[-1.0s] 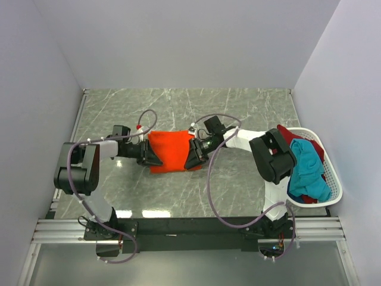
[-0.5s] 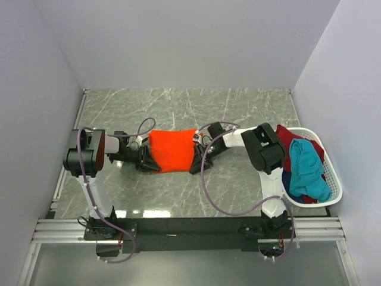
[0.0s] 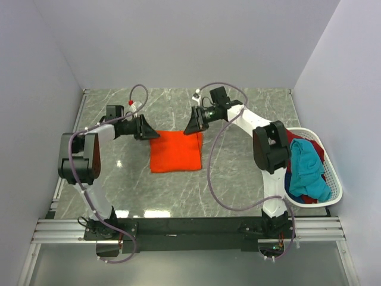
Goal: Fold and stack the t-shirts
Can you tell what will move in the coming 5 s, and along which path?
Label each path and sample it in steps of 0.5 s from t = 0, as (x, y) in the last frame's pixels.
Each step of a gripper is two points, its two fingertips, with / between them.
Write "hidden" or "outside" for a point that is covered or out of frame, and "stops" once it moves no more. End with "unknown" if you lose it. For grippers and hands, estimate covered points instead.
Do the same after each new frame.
folded orange t-shirt: (176, 151) (177, 149) (177, 148) (180, 147) (198, 136) (231, 127) (240, 124) (242, 123) (242, 123) (246, 122) (251, 121)
robot's left gripper: (158, 137)/(160, 136) (154, 131)/(156, 129) (121, 105)/(137, 103) (112, 130)/(130, 125) stops
robot's right gripper: (184, 134)/(186, 134) (191, 129)/(193, 131) (183, 117)/(198, 115) (170, 163)/(186, 157) (194, 147)/(210, 143) (231, 140)/(244, 132) (252, 135)/(266, 126) (246, 129)/(259, 121) (234, 129)/(243, 119) (234, 129)/(246, 124) (238, 120)/(253, 116)

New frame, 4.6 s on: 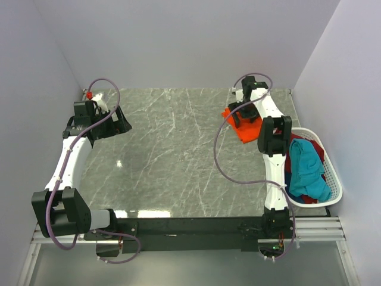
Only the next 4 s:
folded orange t-shirt: (248, 122) (251, 121) (253, 120) (254, 119) (261, 109) (265, 103) (267, 100) stops
robot's left gripper: (113, 131)/(131, 126) (113, 132)/(130, 127) (111, 131)/(129, 127) (111, 132)/(129, 127) (111, 134)/(129, 128) (111, 134)/(129, 129) (111, 135)/(129, 130) (111, 135)/(129, 130) (109, 123)/(128, 121)
robot's right gripper: (237, 127)/(251, 123) (239, 114)/(255, 110) (237, 144)/(253, 144) (233, 137)/(247, 139) (238, 122)/(251, 125) (241, 114)/(254, 118) (242, 111)/(253, 115) (236, 114)/(248, 117) (232, 111)/(249, 112)

